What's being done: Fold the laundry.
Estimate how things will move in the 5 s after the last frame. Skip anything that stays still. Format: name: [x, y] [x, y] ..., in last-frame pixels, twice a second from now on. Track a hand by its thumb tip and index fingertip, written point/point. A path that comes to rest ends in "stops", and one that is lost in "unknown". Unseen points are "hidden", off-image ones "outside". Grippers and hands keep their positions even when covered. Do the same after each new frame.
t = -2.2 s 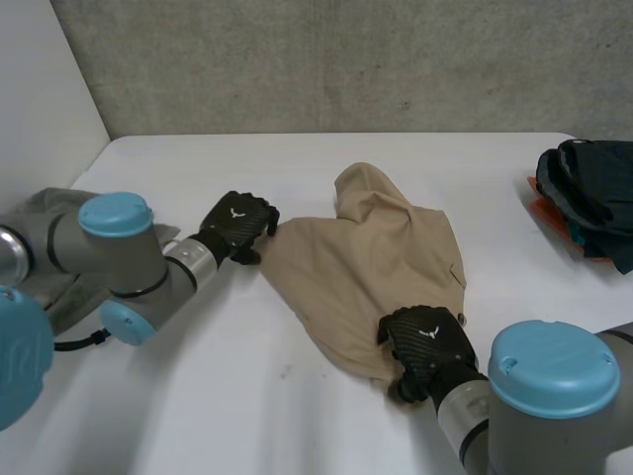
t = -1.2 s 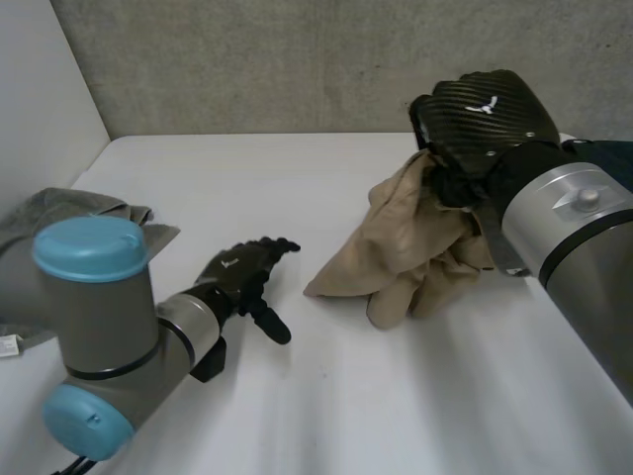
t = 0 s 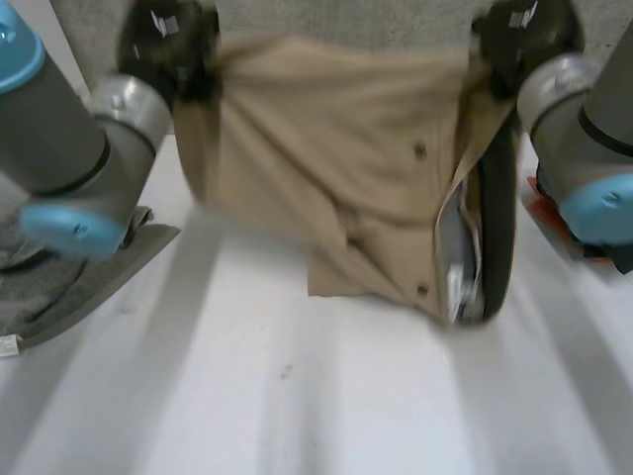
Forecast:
tan shorts: [351, 168] [325, 123] [341, 274] [359, 296] [363, 260] [392, 271] [389, 279] [353, 281] [352, 283] [349, 275] [346, 265]
left robot hand: [211, 91]/[217, 59] outside [209, 351]/[229, 315] [231, 303]/[252, 267] [266, 223]/[286, 159] [264, 241]/[284, 146] [287, 231]/[307, 132] [332, 222]/[358, 123] [310, 257]/[339, 166] [324, 259]/[369, 155] [347, 251]/[410, 130]
right robot hand: [492, 87]/[477, 54] outside [468, 332]/[440, 303] [498, 321]/[471, 291] [474, 280]/[454, 219] [510, 273]/[490, 219] [484, 255]/[465, 196] [398, 263]/[377, 167] [427, 282]/[400, 194] [408, 292]/[383, 226] [376, 299]/[357, 259]

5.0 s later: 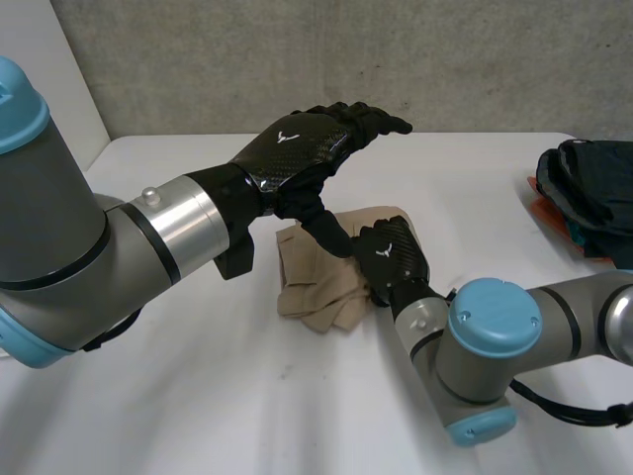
tan shorts: [346, 265] [504, 54] [607, 163] stops
gray towel: [67, 262] [67, 262] [67, 262] [67, 262] [67, 262] [90, 240] [189, 214] [399, 298] [401, 311] [390, 302] [376, 292]
left robot hand: [347, 251]/[410, 130] [344, 194]/[411, 47] [361, 235]/[426, 106] [378, 205]/[438, 66] [252, 181]/[286, 62] [91, 199]/[110, 141] [182, 165]/[206, 126] [328, 287]/[374, 194] [307, 348]/[344, 268] [312, 305]/[332, 254] [322, 236]/[322, 217]
right robot hand: [376, 299]/[357, 259] [556, 42]/[546, 10] outside outside outside [467, 319]/[426, 224] [483, 322]/[449, 229] [502, 310]/[485, 215] [494, 353]/[463, 273] [454, 358]/[431, 303] [408, 352]/[399, 323]

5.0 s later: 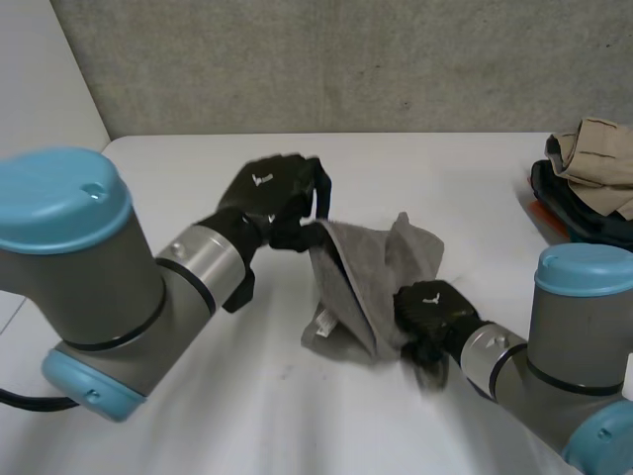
gray towel: [376, 292] [321, 198] [326, 295] [324, 283] [328, 218] [344, 133] [349, 179] [356, 247] [355, 250] [322, 224] [282, 193]
left robot hand: [322, 236]/[322, 217] [235, 99]/[239, 75] [253, 296]/[280, 211] [175, 305]/[188, 235] [107, 169]/[106, 147] [84, 39]/[85, 29] [135, 134]/[137, 122] [162, 230]/[165, 211] [173, 185]/[176, 166] [151, 130]/[153, 110] [121, 75]/[121, 54]
right robot hand: [408, 352]/[399, 323] [473, 186]/[454, 153] [466, 258]/[447, 223] [487, 251]/[471, 220] [551, 171]/[531, 137] [583, 61]/[565, 40] [519, 163]/[501, 135] [507, 296]/[489, 255] [451, 308]/[428, 229] [456, 294]/[442, 231] [482, 275]/[481, 245]

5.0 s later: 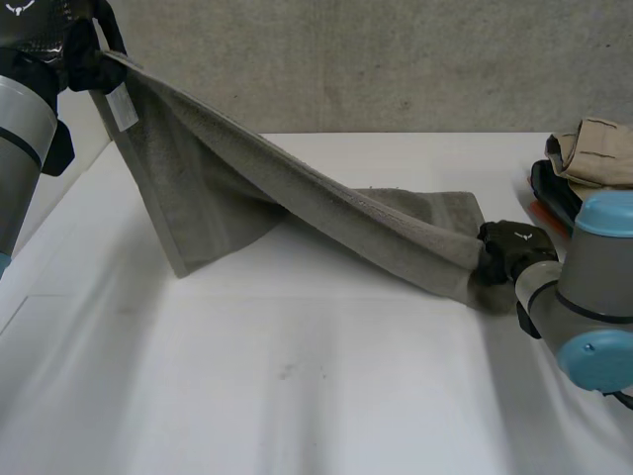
gray towel: [282, 193] [313, 194] [345, 196] [348, 236] [344, 285] [341, 323] [339, 313] [342, 306] [360, 309] [361, 312] [335, 314]
left robot hand: [121, 75]/[121, 54] [123, 90]/[127, 68] [126, 104]/[133, 81] [130, 166]/[140, 143] [135, 240]/[148, 218] [142, 297]/[157, 269] [160, 286]/[176, 228] [172, 274]/[189, 190] [164, 256]/[175, 164] [168, 254]/[178, 162] [191, 277]/[203, 196]
right robot hand: [482, 275]/[481, 245] [508, 205]/[500, 173] [535, 135]/[520, 101] [537, 179]/[521, 150] [532, 253]/[516, 228] [529, 314]/[511, 289] [531, 326]/[506, 277] [526, 324]/[497, 258] [497, 265]/[471, 209] [469, 249]/[444, 201] [441, 299]/[416, 254]

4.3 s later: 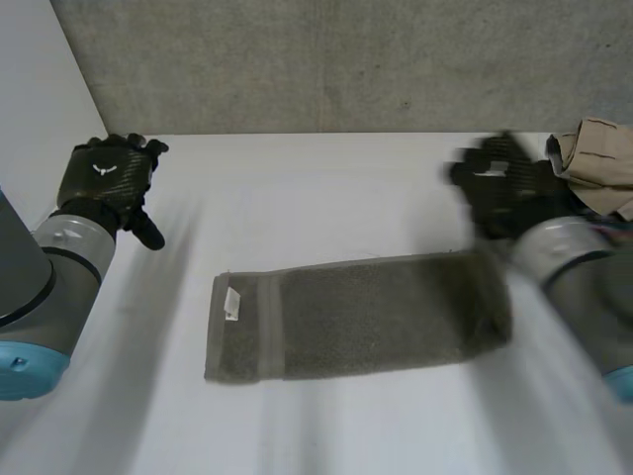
gray towel: [371, 312] [345, 314] [320, 316] [306, 320] [310, 329] [315, 338] [308, 343] [303, 344] [383, 288] [484, 218] [585, 148]
left robot hand: [158, 244]/[167, 148] [182, 268]/[193, 183] [205, 291]/[219, 217] [233, 308]/[248, 236] [265, 316]/[282, 232] [298, 325]/[315, 229] [268, 329]/[291, 231] [305, 287]/[362, 180] [314, 270]/[379, 158] [313, 262]/[378, 146] [312, 255]/[376, 134]
right robot hand: [480, 230]/[455, 180] [452, 279]/[427, 233] [424, 329]/[399, 285] [403, 353]/[378, 303] [391, 341]/[366, 269] [379, 330]/[354, 235] [375, 336]/[341, 248] [342, 403]/[293, 312] outside outside outside

